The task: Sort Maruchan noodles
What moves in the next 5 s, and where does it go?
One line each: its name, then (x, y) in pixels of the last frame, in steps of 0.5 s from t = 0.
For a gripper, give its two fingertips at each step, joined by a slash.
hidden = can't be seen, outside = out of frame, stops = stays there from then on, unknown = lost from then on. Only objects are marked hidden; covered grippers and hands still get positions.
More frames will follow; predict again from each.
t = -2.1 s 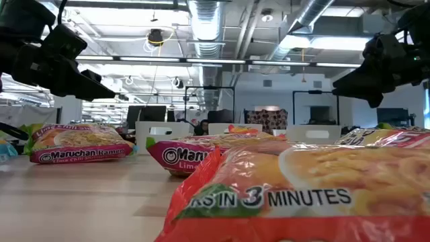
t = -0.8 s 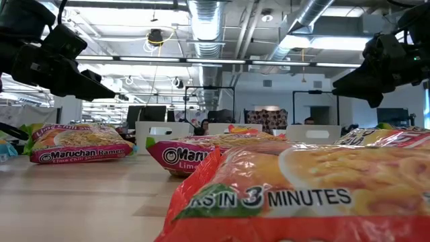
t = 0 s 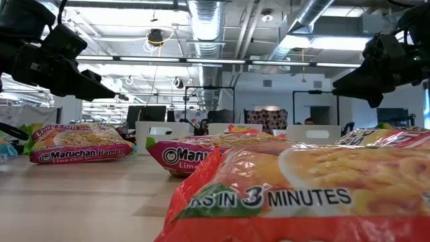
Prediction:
robot's left gripper: (113, 95)/(106, 93) (113, 95)/(106, 94) (113, 95)/(106, 93) (113, 98)/(111, 90) (115, 94)/(113, 85) (122, 83)/(123, 74) (123, 83)/(124, 74) (120, 92)/(122, 83) (117, 100)/(121, 88) (119, 92)/(124, 79) (125, 61)/(127, 45)
robot's right gripper: (333, 87)/(332, 95) (333, 87)/(332, 95) (333, 87)/(332, 95) (333, 87)/(332, 95) (333, 87)/(332, 95) (331, 82)/(331, 91) (330, 76)/(330, 86) (330, 75)/(330, 86) (330, 75)/(330, 85) (330, 74)/(330, 85) (330, 37)/(327, 50)

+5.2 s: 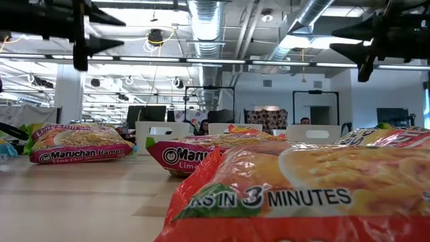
pink lime chili shrimp ramen packet: (81, 143) (81, 143) (81, 143) (81, 143) (81, 143) (81, 143) (78, 145) (77, 145) (86, 144) (102, 142) (114, 142)
robot's left gripper: (124, 40)/(126, 24) (128, 29)/(132, 15) (118, 59)/(125, 48) (110, 88)/(120, 80) (101, 109)/(112, 104) (94, 124)/(106, 121) (84, 138)/(97, 136) (96, 138)/(98, 137) (124, 129)/(124, 129) (143, 123)/(143, 123) (151, 117)/(151, 117)
robot's right gripper: (331, 34)/(328, 46) (333, 24)/(330, 37) (336, 16)/(332, 29) (334, 22)/(331, 34) (334, 22)/(330, 34) (334, 22)/(330, 35) (333, 25)/(330, 37) (333, 26)/(330, 38) (332, 27)/(329, 40) (332, 27)/(329, 40) (330, 25)/(326, 39)

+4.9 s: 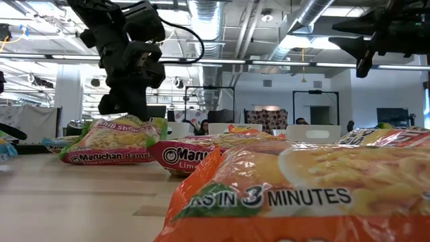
pink lime chili shrimp ramen packet: (114, 141) (114, 144) (114, 146) (114, 147) (114, 147) (114, 147) (112, 147) (107, 147) (128, 143) (158, 146) (164, 147)
robot's left gripper: (147, 119)/(147, 119) (152, 114)/(152, 114) (150, 115)/(151, 112) (150, 121)/(156, 111) (155, 122)/(162, 112) (151, 131)/(157, 120) (143, 150)/(150, 139) (139, 148)/(141, 144) (158, 124)/(158, 124) (183, 108)/(183, 108) (181, 103)/(181, 103)
robot's right gripper: (331, 27)/(327, 41) (322, 22)/(317, 36) (316, 19)/(311, 33) (316, 19)/(311, 33) (316, 18)/(311, 34) (316, 20)/(311, 36) (316, 21)/(311, 37) (314, 25)/(310, 40) stops

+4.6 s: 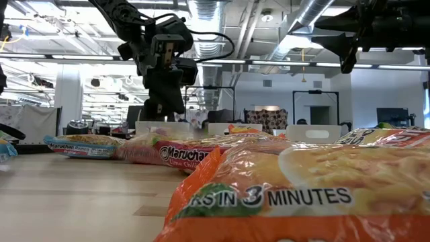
robot's left gripper: (184, 110)/(184, 110) (178, 101)/(178, 101) (146, 78)/(146, 78) (91, 50)/(91, 50) (49, 35)/(48, 22) (67, 58)/(62, 33) (53, 59)/(38, 26) (31, 87)/(14, 55) outside outside outside
robot's right gripper: (314, 25)/(310, 40) (312, 22)/(308, 38) (308, 4)/(303, 21) (301, 9)/(297, 25) (296, 18)/(293, 33) (296, 12)/(292, 29) outside outside outside outside outside

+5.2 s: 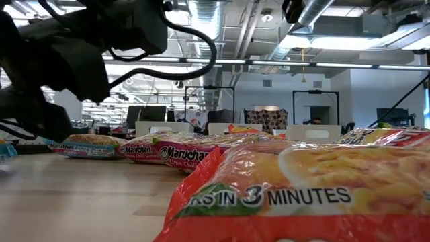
pink lime chili shrimp ramen packet: hidden hidden hidden hidden (47, 122) (57, 123) (61, 123) (69, 123) (79, 122) (89, 122) (93, 122)
robot's left gripper: outside outside outside outside (63, 77)/(63, 77) (79, 82)/(79, 82) (83, 79)/(83, 79) (83, 74)/(83, 74) (100, 70)/(100, 70) (110, 67)/(110, 67) (112, 68)/(112, 68)
robot's right gripper: outside outside outside outside outside outside outside outside/(208, 21) (177, 39)/(174, 66) (175, 59)/(174, 78) (174, 52)/(174, 74)

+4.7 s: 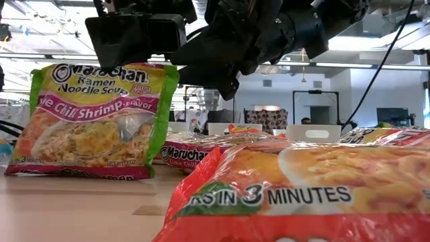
pink lime chili shrimp ramen packet: (218, 153) (218, 153) (218, 153) (218, 153) (221, 152) (224, 152) (226, 152) stops
pink lime chili shrimp ramen packet: (93, 122) (93, 122) (95, 123) (101, 123) (108, 125) (136, 114) (195, 84) (254, 54) (280, 47) (291, 84) (290, 115)
robot's left gripper: (111, 67)/(111, 67) (112, 69)/(112, 69) (116, 69)/(116, 69) (128, 70)/(128, 70) (141, 87)/(139, 82) (164, 42)/(162, 30) (173, 19)/(170, 11) outside outside outside (201, 13)/(201, 8)
robot's right gripper: (175, 59)/(174, 78) (175, 58)/(177, 79) (165, 81)/(169, 98) (151, 100)/(156, 109) (162, 104)/(162, 105) (185, 98)/(185, 98) (242, 54)/(242, 54) (272, 36)/(272, 36) (292, 35)/(292, 35) (300, 80)/(300, 80) (298, 107)/(298, 107)

